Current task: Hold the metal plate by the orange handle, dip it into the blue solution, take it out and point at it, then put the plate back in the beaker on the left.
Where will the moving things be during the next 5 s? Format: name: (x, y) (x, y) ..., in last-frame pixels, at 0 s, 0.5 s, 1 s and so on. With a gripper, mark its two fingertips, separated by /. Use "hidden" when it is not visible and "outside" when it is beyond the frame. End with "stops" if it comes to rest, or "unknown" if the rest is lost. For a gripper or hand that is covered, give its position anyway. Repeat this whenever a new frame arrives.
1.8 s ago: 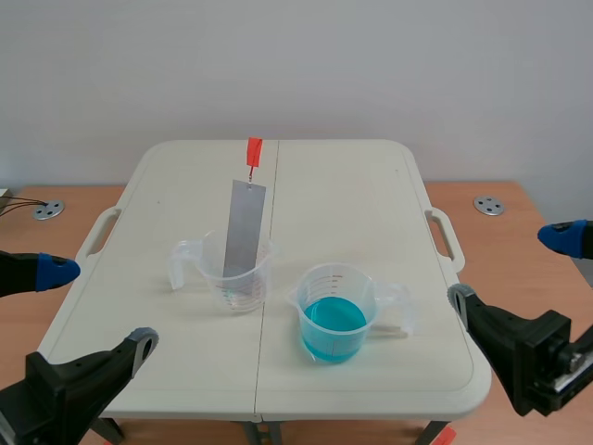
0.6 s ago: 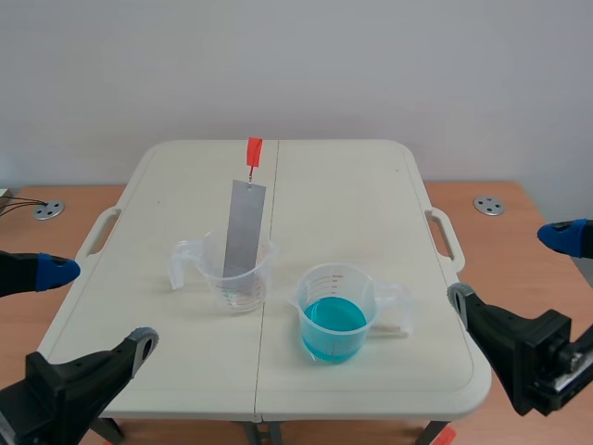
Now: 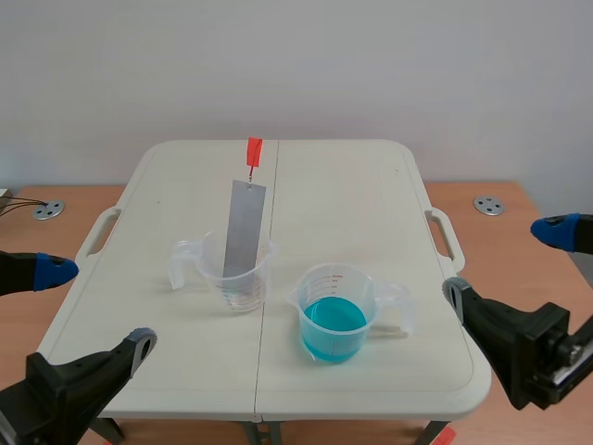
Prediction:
robot's left gripper: (73, 278)/(144, 334) (106, 306)/(106, 306) outside outside outside stops
robot's right gripper: (462, 283)/(544, 233) (414, 229)/(490, 182) (362, 201)/(432, 164) (320, 172)/(388, 142) (278, 180)/(341, 160) (242, 165)/(303, 149) (219, 146)/(281, 131) (209, 159)/(269, 147) (223, 158)/(258, 151) (238, 155)/(244, 154) (238, 151)/(239, 151)

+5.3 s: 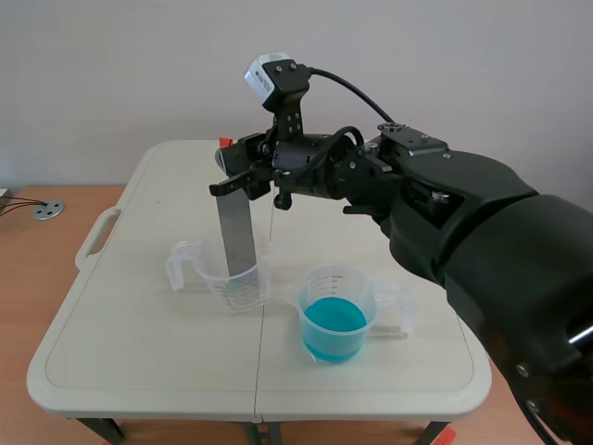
metal plate with orange handle: (237, 231) (231, 207) (225, 184) (223, 163) (233, 155) (278, 165) (324, 182) (347, 184) (348, 186) stops
robot's left gripper: outside outside outside outside outside (55, 408)/(55, 408) (113, 347)/(113, 347) (182, 308)/(182, 308) (249, 280)/(249, 280) (291, 267)/(291, 267) (299, 272)/(299, 272)
robot's right gripper: (226, 155)/(227, 154) (220, 151)/(221, 151) (196, 134)/(197, 133) (195, 66)/(196, 65) (210, 46)/(212, 45) (258, 57)/(260, 55) (335, 64)/(337, 63) (348, 72)/(349, 71) (348, 73)/(349, 71) (348, 81)/(350, 79) (349, 81)/(350, 80)

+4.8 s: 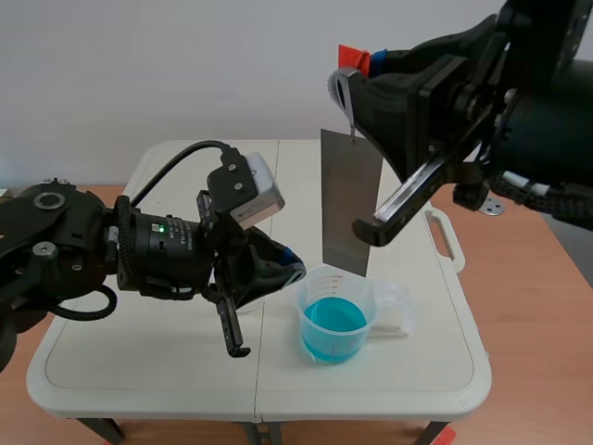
metal plate with orange handle: (349, 189) (349, 189) (349, 189) (348, 203) (348, 233) (343, 255) (337, 277) (333, 295) (347, 290) (351, 289) (351, 288)
robot's left gripper: (299, 272)/(299, 272) (299, 268)/(299, 268) (167, 264)/(167, 264) (14, 357)/(14, 357) outside outside outside stops
robot's right gripper: (349, 81)/(350, 80) (349, 81)/(350, 80) (349, 82)/(350, 81) (350, 101)/(352, 100) (352, 143)/(354, 142) (333, 186)/(334, 185) (333, 225)/(334, 224) (337, 233)/(338, 232) (360, 224)/(361, 223) (369, 221)/(370, 220) (369, 221)/(370, 220)

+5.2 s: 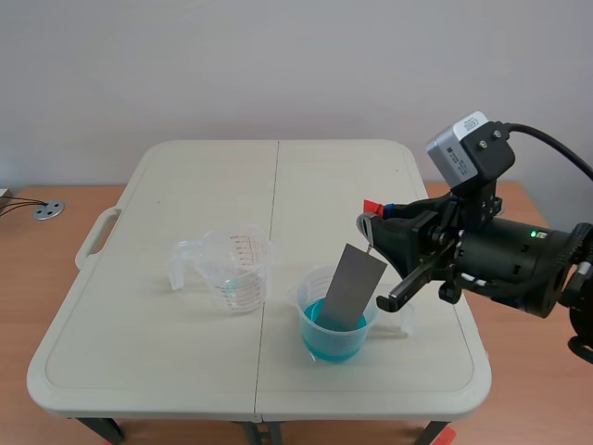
metal plate with orange handle: (351, 288) (351, 288) (353, 268) (355, 231) (343, 202) (334, 182) (335, 177) (335, 178) (335, 178) (335, 178) (332, 171)
robot's left gripper: outside outside outside outside outside (73, 317)/(73, 317) (200, 289)/(200, 289) (263, 250)/(263, 250) (265, 255)/(265, 255) (265, 255)/(265, 255) (250, 246)/(250, 246)
robot's right gripper: (369, 221)/(370, 220) (369, 220)/(370, 220) (357, 199)/(358, 198) (357, 153)/(358, 152) (344, 113)/(345, 113) (332, 71)/(334, 70) (336, 63)/(338, 62) stops

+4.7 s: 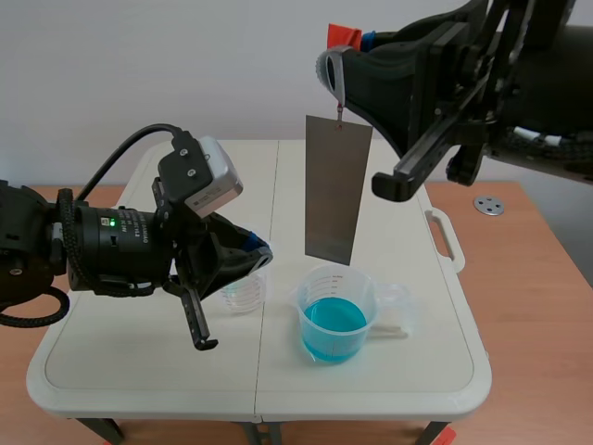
metal plate with orange handle: (335, 178) (331, 166) (328, 153) (324, 141) (290, 129) (261, 125) (228, 148) (198, 161) (196, 162) (203, 185) (218, 214)
robot's left gripper: (265, 255)/(265, 255) (208, 252)/(208, 252) (73, 303)/(73, 303) outside outside outside outside outside stops
robot's right gripper: (336, 64)/(338, 63) (336, 64)/(338, 63) (339, 62)/(341, 61) (328, 12)/(330, 11) outside (247, 14)/(249, 14) (210, 51)/(211, 50) (171, 64)/(172, 64) (173, 63)/(174, 63) (182, 90)/(184, 90) (210, 138)/(212, 138)

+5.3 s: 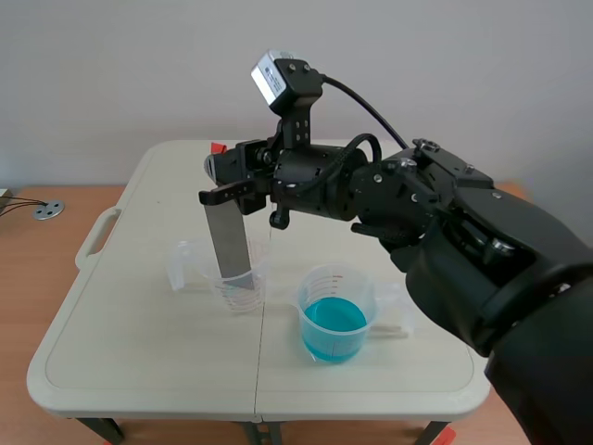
metal plate with orange handle: (228, 232) (227, 243) (229, 247) (232, 242) (245, 238) stops
robot's left gripper: outside outside outside outside outside outside outside (6, 268)/(65, 343) (34, 145)/(104, 222) (87, 159)/(151, 237) (93, 168)/(159, 243)
robot's right gripper: (217, 162)/(218, 162) (221, 174)/(222, 174) (223, 180)/(224, 180) (219, 187)/(235, 185) (227, 167)/(280, 167) (233, 173)/(295, 169) (287, 177)/(348, 159) (338, 216)/(407, 178) (371, 257)/(450, 208) (396, 325)/(481, 261) (412, 324)/(497, 261)

